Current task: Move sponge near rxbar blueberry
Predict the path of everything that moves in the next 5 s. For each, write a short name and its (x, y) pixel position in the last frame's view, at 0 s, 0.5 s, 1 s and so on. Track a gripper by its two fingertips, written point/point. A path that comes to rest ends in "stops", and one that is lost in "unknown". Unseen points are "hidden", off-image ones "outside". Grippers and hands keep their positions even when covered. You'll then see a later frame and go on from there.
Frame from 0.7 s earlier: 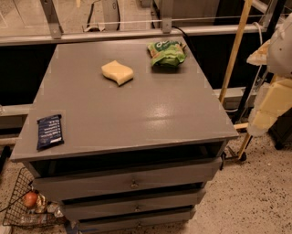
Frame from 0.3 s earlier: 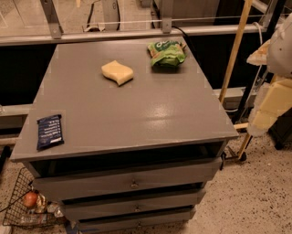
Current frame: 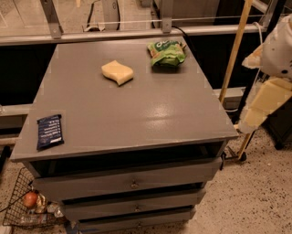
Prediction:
robot gripper: (244, 130)/(243, 64) (194, 111)/(197, 61) (164, 100)/(171, 57) (148, 96)/(157, 54) (140, 96)/(149, 57) (132, 89)/(143, 53) (124, 86)/(136, 52) (119, 88)/(130, 58) (115, 89)/(123, 63) (115, 85)/(120, 68) (115, 85)/(119, 69)

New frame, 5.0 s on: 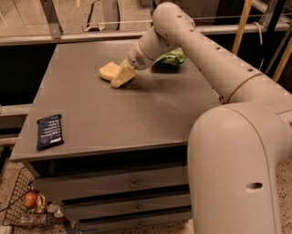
yellow sponge: (116, 73) (113, 68) (104, 66) (92, 66) (80, 66) (77, 69) (69, 84) (64, 98) (63, 104) (62, 108) (61, 109)
robot gripper: (115, 85)/(119, 69) (114, 79)/(116, 63) (108, 77)/(107, 60) (99, 77)/(96, 59) (90, 77)/(85, 58) (87, 80)/(81, 61) (79, 93)/(73, 75) (74, 105)/(67, 88) (73, 111)/(66, 94) (72, 115)/(65, 98) (70, 117)/(64, 99)

